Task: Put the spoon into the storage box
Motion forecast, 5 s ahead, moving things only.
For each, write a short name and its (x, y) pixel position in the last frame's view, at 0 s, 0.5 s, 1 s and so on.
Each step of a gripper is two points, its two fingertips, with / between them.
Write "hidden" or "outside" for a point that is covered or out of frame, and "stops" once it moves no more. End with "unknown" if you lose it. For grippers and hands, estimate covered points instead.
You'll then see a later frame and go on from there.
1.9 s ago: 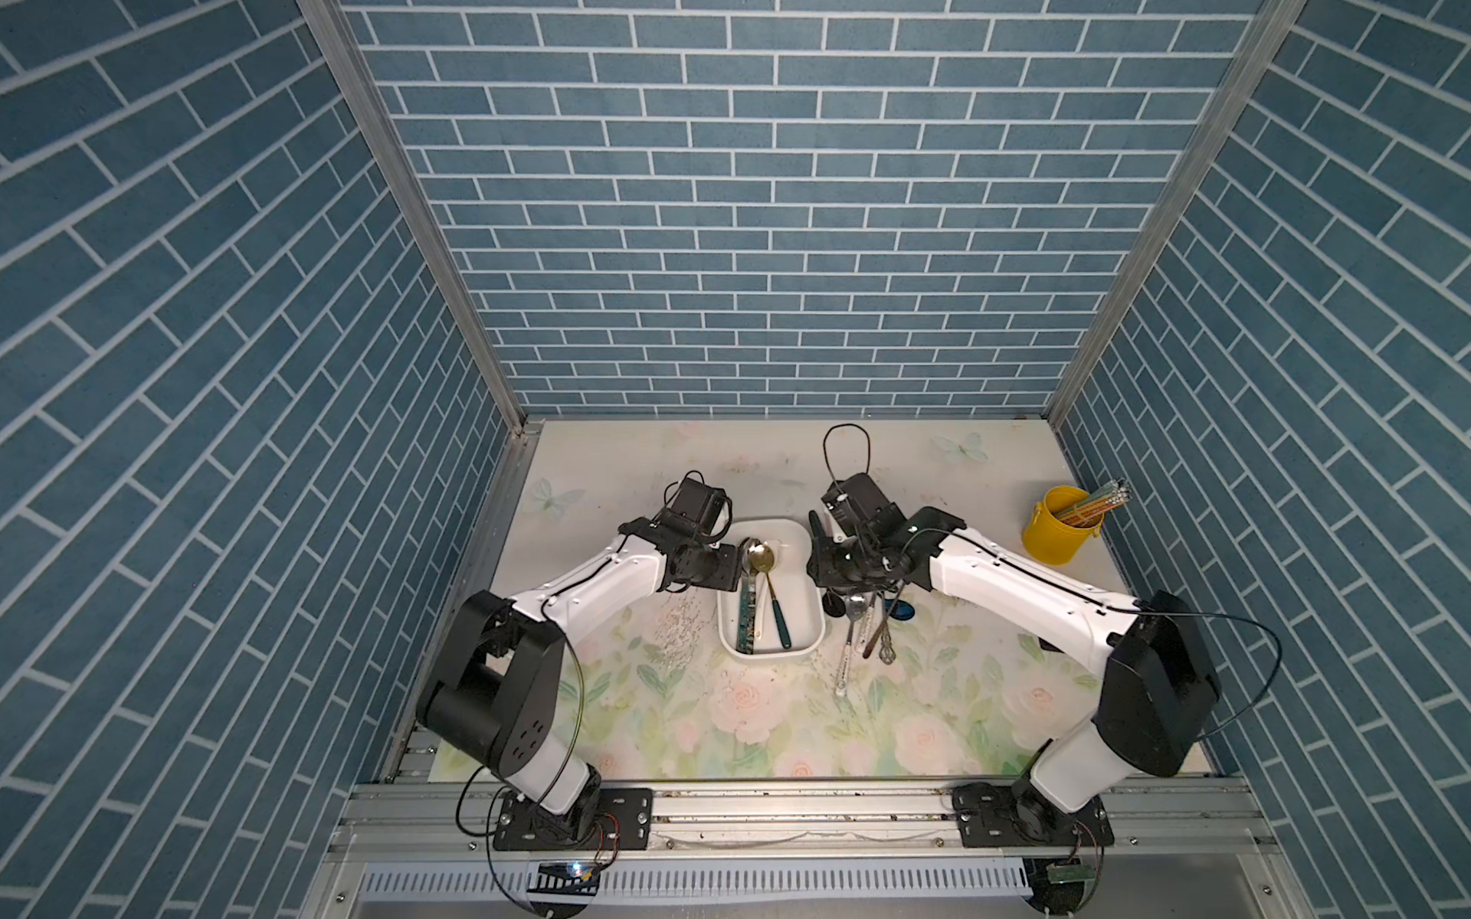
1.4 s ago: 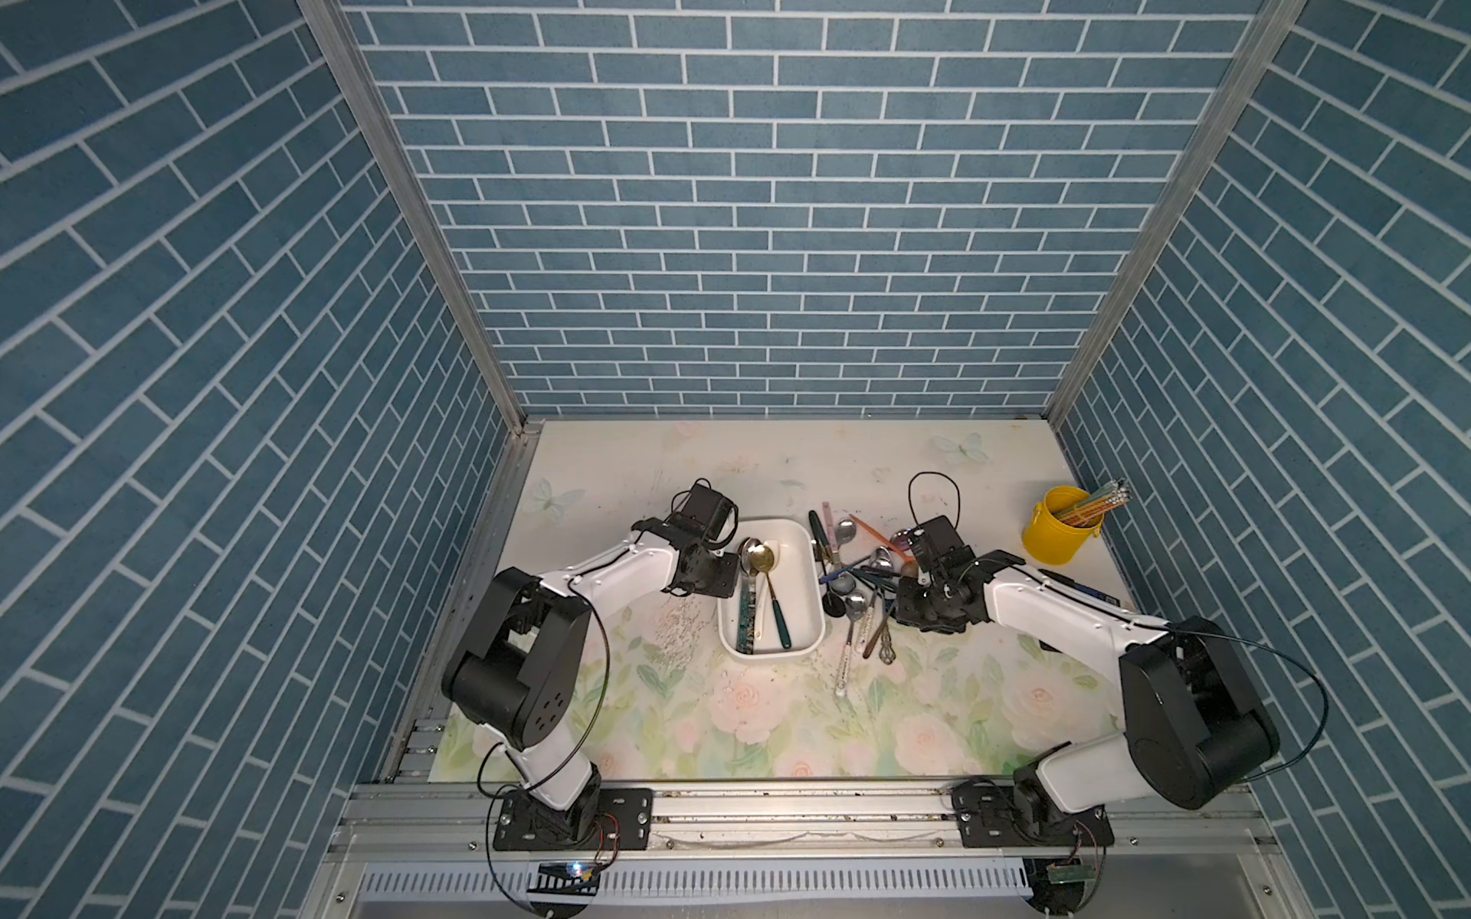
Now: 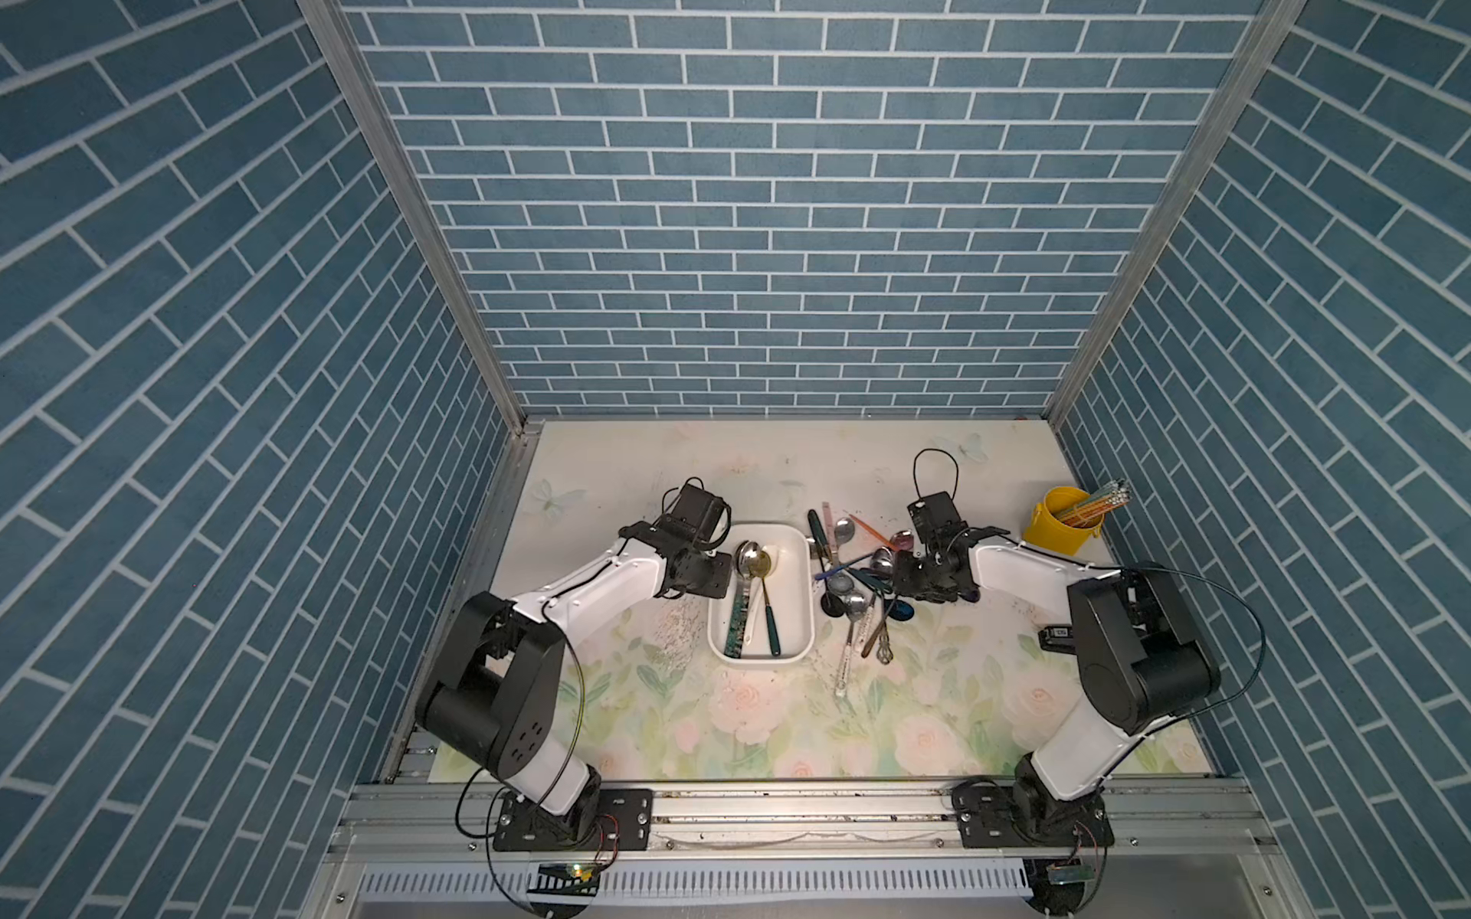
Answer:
metal spoon with thin black handle: (892, 574) (890, 573) (888, 571) (865, 575) (828, 583) (791, 591) stops
robot's right gripper: (893, 585)/(912, 589) (894, 583)/(902, 585) (891, 581)/(893, 581) (893, 553)/(895, 554) (816, 510)/(818, 510) (773, 552)/(775, 552) (772, 573)/(774, 573) (774, 566)/(788, 565) (860, 542)/(876, 546) (918, 585)/(934, 598) (933, 576)/(945, 591)

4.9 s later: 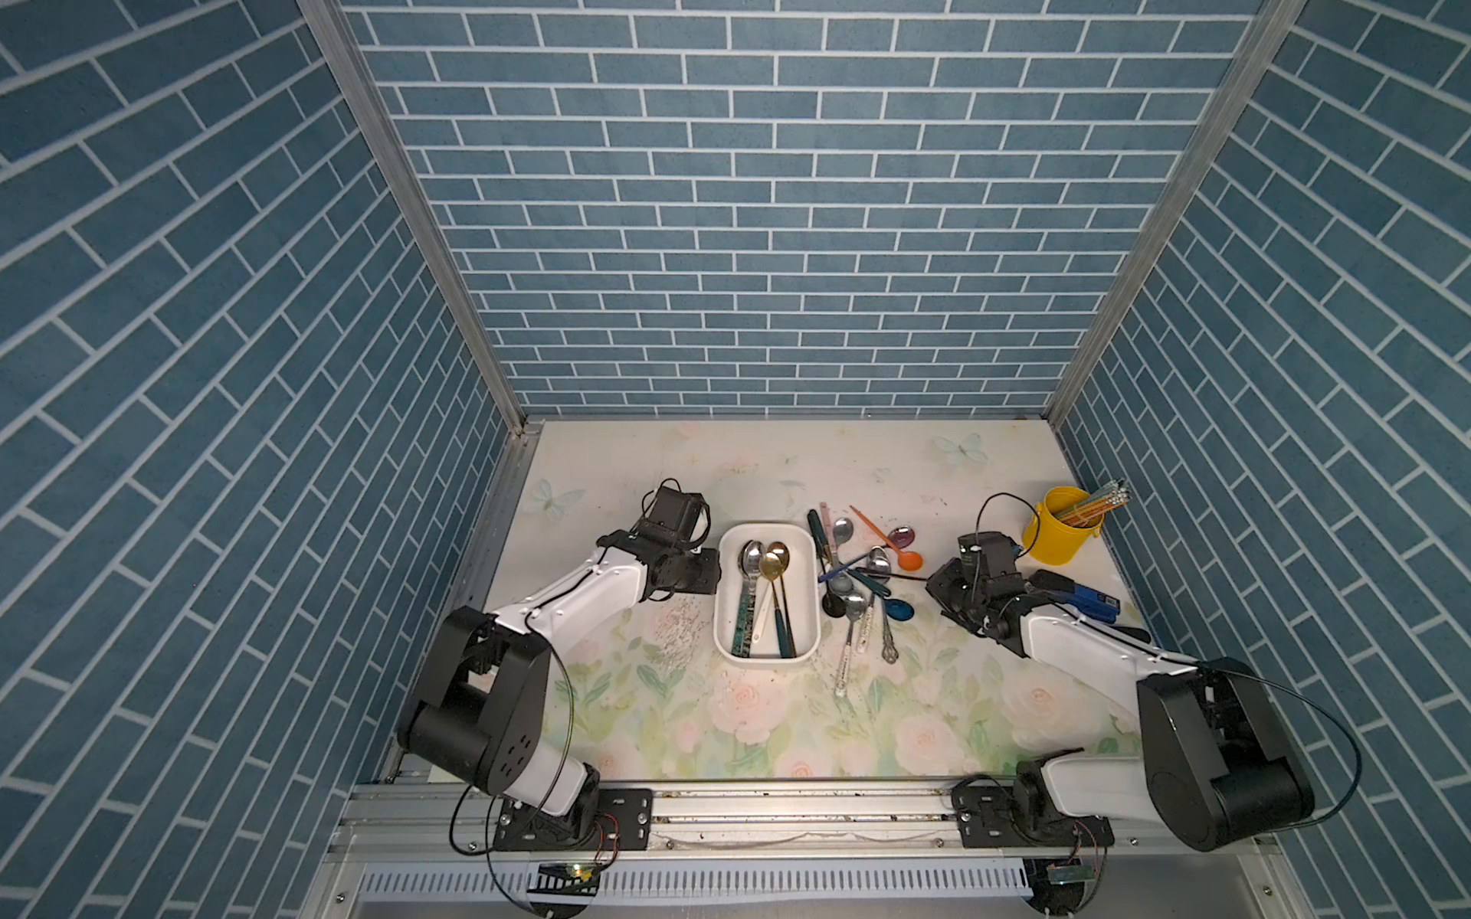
dark purple spoon: (910, 577) (910, 577) (910, 573) (910, 571) (904, 579) (894, 590) (894, 575) (866, 553) (828, 531) (793, 567) (777, 591)
robot's right gripper: (932, 578)/(945, 593) (930, 578)/(940, 594) (927, 566)/(934, 581) (925, 567)/(927, 574) (927, 574)/(928, 577) (942, 586)/(943, 588) (952, 556)/(953, 557) (926, 530)/(927, 532) (840, 512)/(841, 512) (781, 559)/(783, 560) (769, 576)/(770, 576)

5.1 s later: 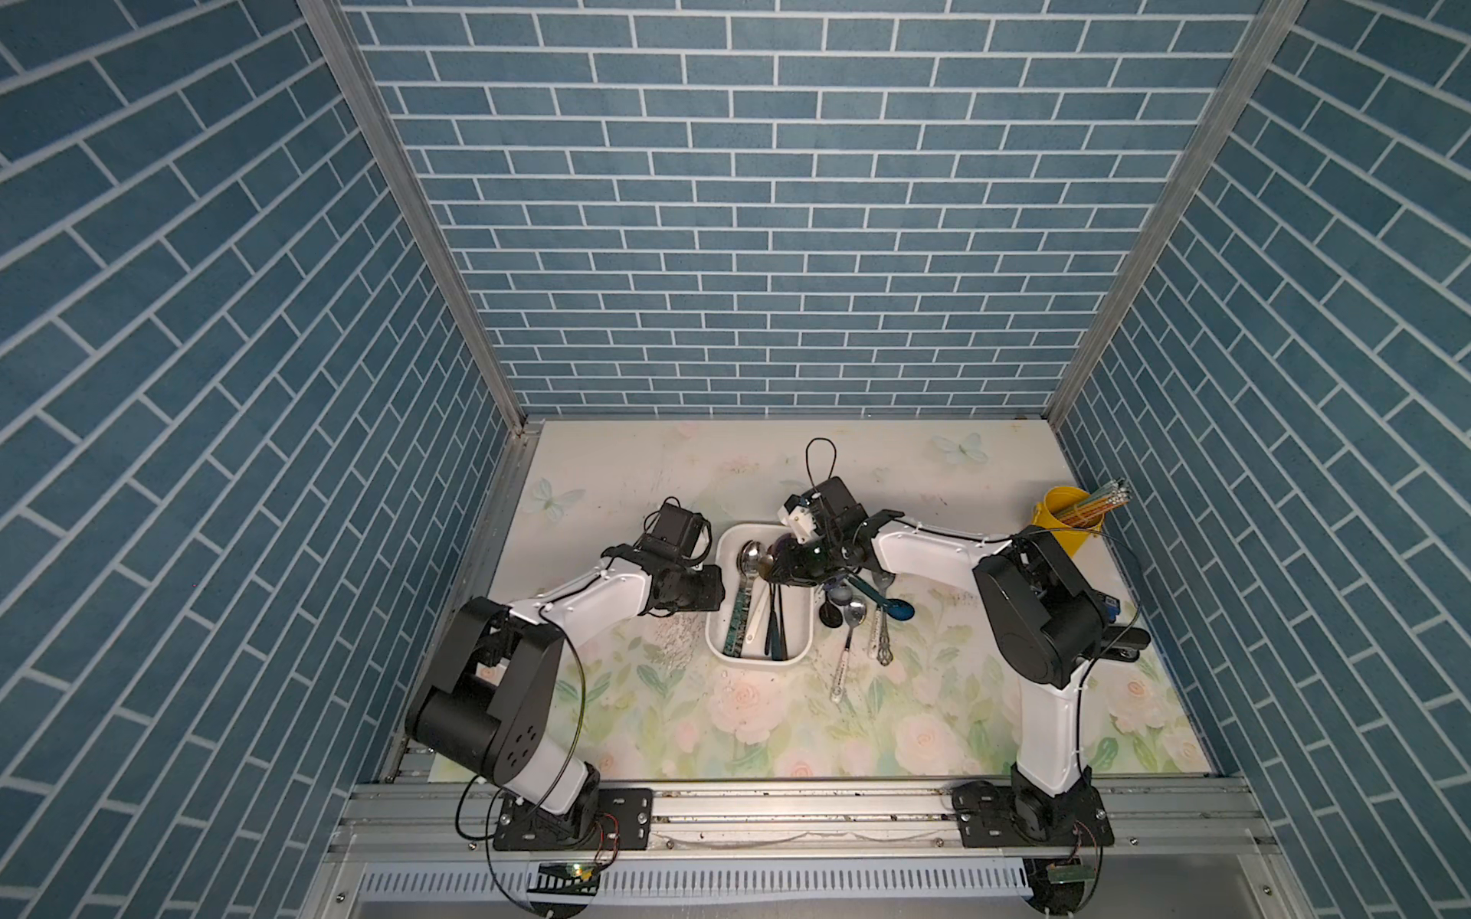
silver spoon with pale handle: (846, 646) (846, 646) (846, 646) (846, 646) (846, 646) (846, 646) (848, 646) (847, 639) (839, 622) (831, 605) (797, 587)
robot's left gripper: (701, 596)/(724, 595) (701, 595)/(720, 594) (701, 594)/(713, 592) (694, 591)/(715, 588) (687, 576)/(712, 574) (686, 576)/(712, 576) (681, 581)/(707, 580) (680, 580)/(707, 579) (674, 574)/(700, 572) (666, 576)/(692, 573) (670, 610)/(695, 607)
robot's right gripper: (769, 577)/(771, 577) (770, 569)/(781, 570) (823, 524)/(835, 525) (862, 577)/(875, 578) (837, 626)/(852, 625) (835, 659)/(852, 656) (840, 662)/(854, 660) (847, 665)/(853, 664) (848, 658)/(855, 657) (833, 623)/(839, 622) (781, 580)/(787, 579)

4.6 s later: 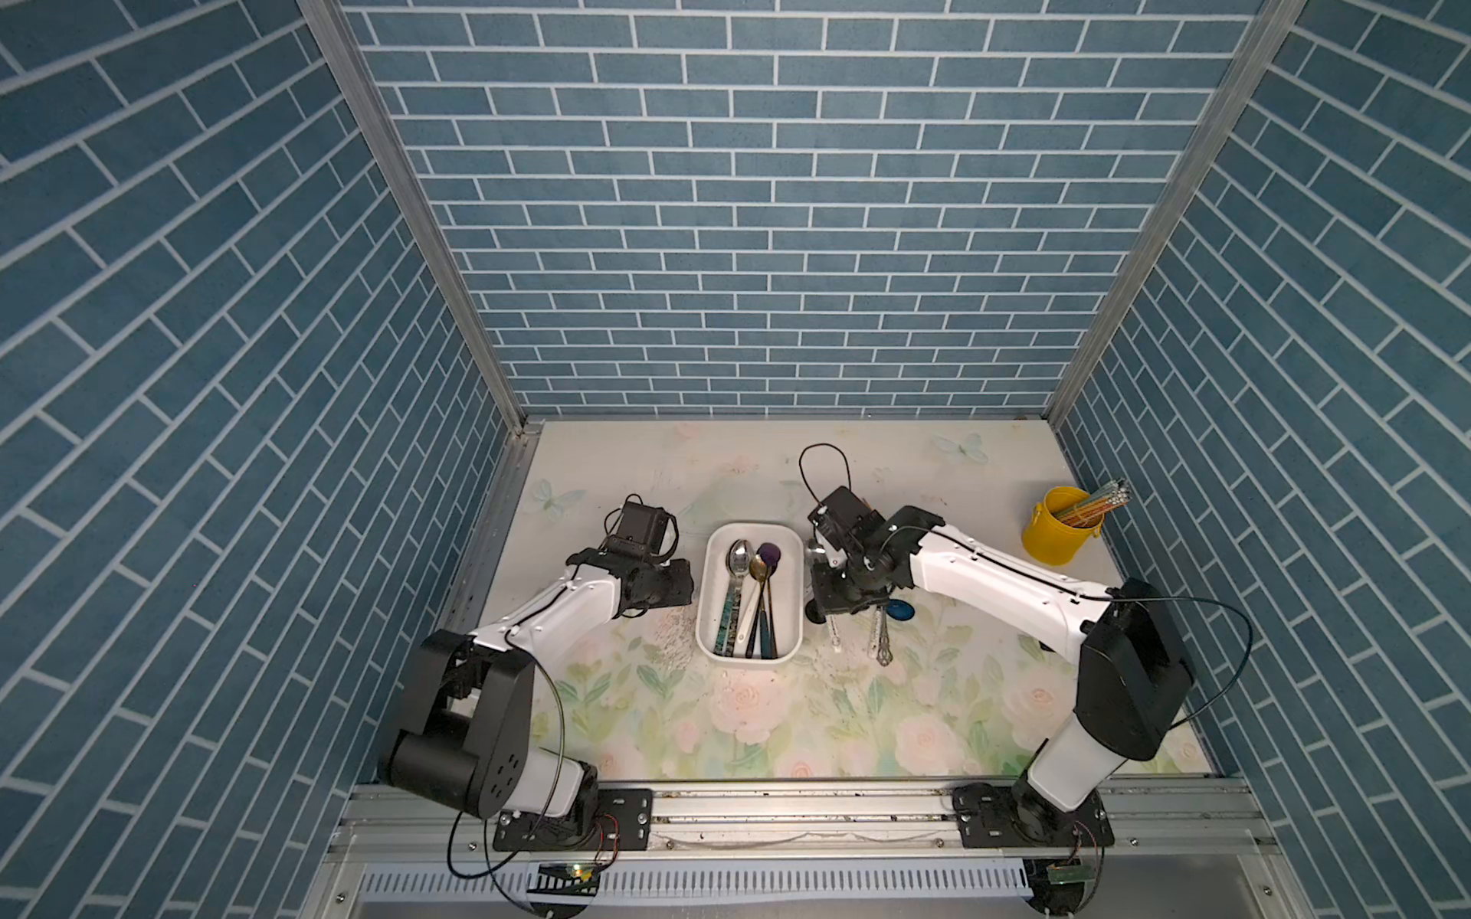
silver spoon with pale handle: (825, 595) (787, 584) (772, 584) (771, 590) stops
gold spoon with dark green handle: hidden hidden hidden hidden hidden (827, 557) (834, 562) (841, 566) (847, 571) (848, 584) (851, 600)
robot's left gripper: (667, 589)/(692, 586) (675, 618)/(700, 615) (690, 629)/(714, 626) (683, 599)/(708, 598) (683, 586)/(710, 587) stops
robot's right gripper: (824, 605)/(829, 604) (774, 582)/(779, 581) (772, 594)/(777, 593) (769, 604)/(779, 603) (781, 561)/(795, 557) (854, 580)/(869, 575) (855, 592)/(868, 585) (855, 593)/(864, 588) (855, 596)/(862, 592) (856, 614)/(863, 612) (866, 626)/(873, 624)

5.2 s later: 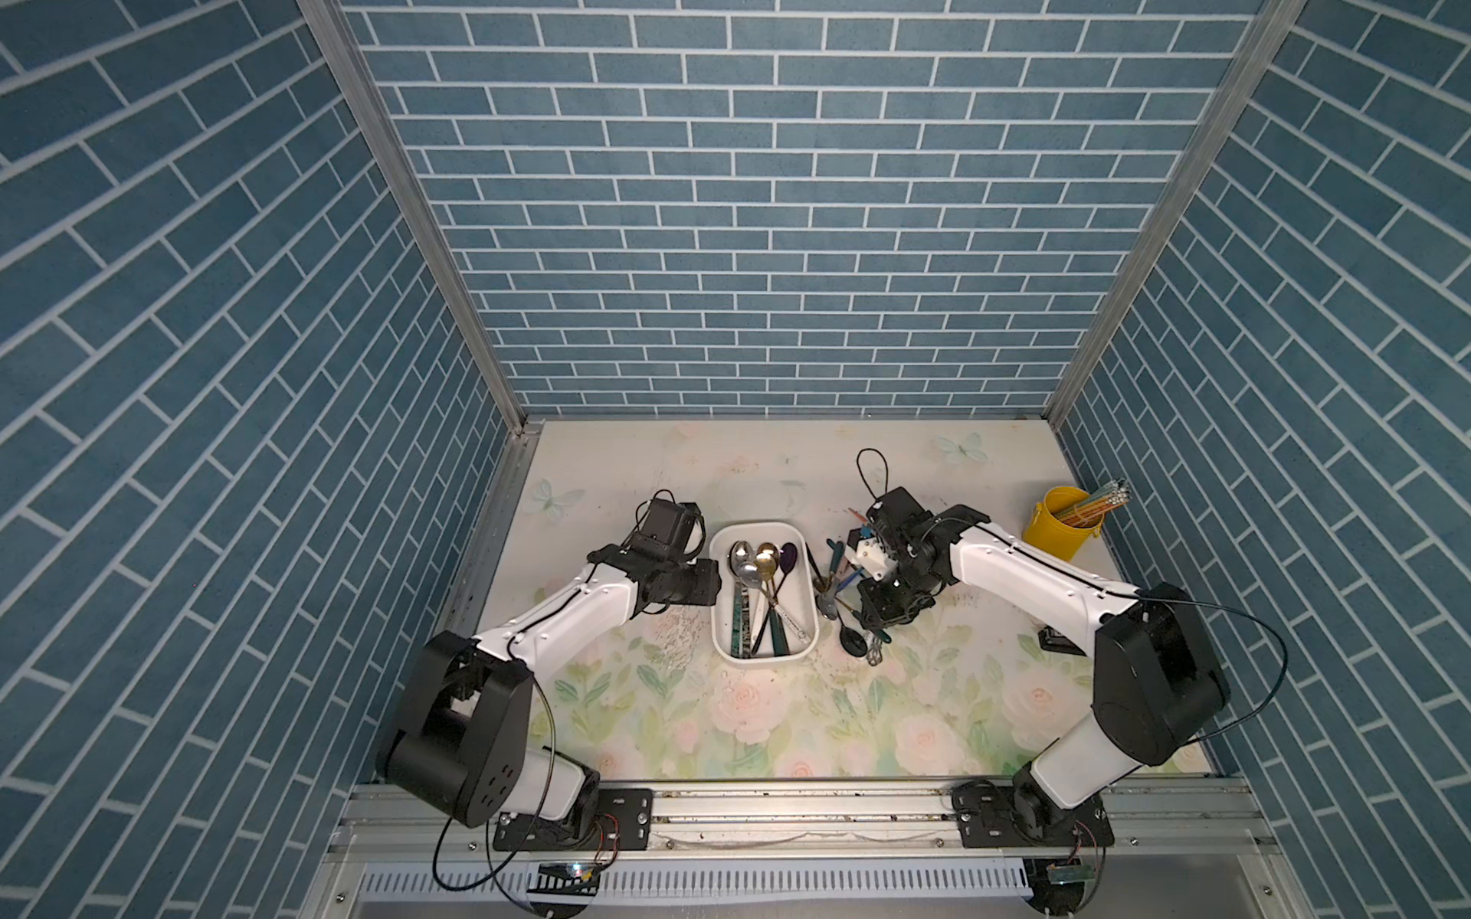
gold spoon with dark green handle: (853, 604) (860, 590) (870, 587) (875, 585) (882, 601) (890, 618) (890, 618) (890, 618) (887, 616) (838, 595) (788, 575)
orange spoon: (887, 540) hidden hidden hidden hidden hidden (917, 526) stops
robot's right gripper: (865, 625)/(871, 623) (876, 601)/(883, 600) (885, 608)/(892, 604) (890, 590)/(896, 586) (880, 581)/(887, 577) (821, 565)/(822, 564) (878, 612)/(889, 612) (881, 634)/(894, 634) (882, 637)/(890, 638) (881, 599)/(889, 600) (788, 587)/(796, 586)

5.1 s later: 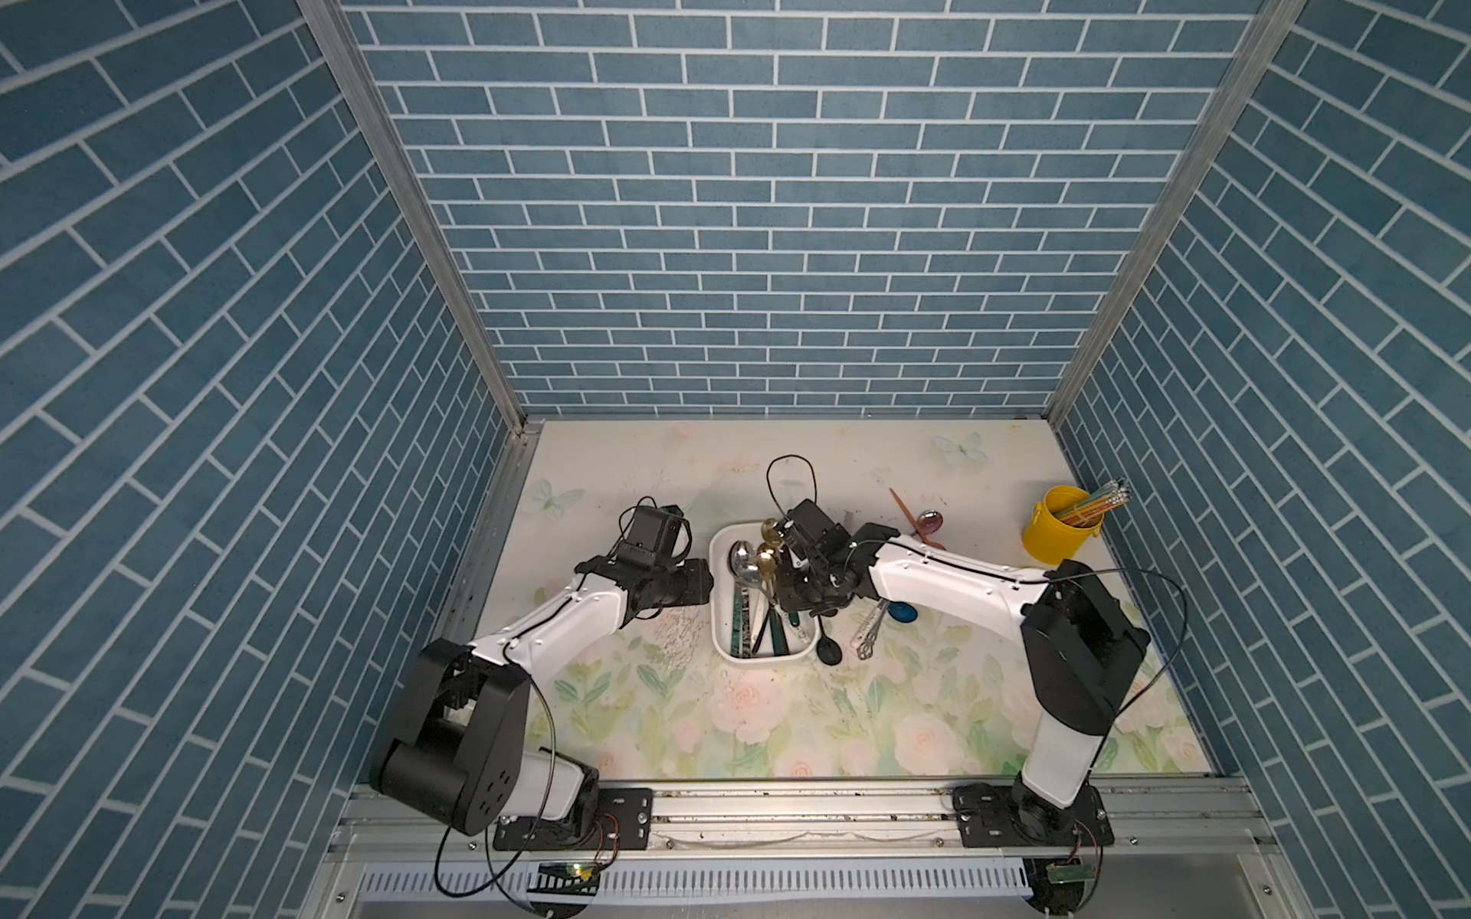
robot's right gripper: (784, 595)/(792, 594) (779, 614)/(787, 614) (773, 600)/(786, 599) (839, 575)/(857, 577) (873, 619)/(891, 623) (862, 610)/(879, 615) (858, 608)/(874, 612) (864, 617)/(881, 621) stops

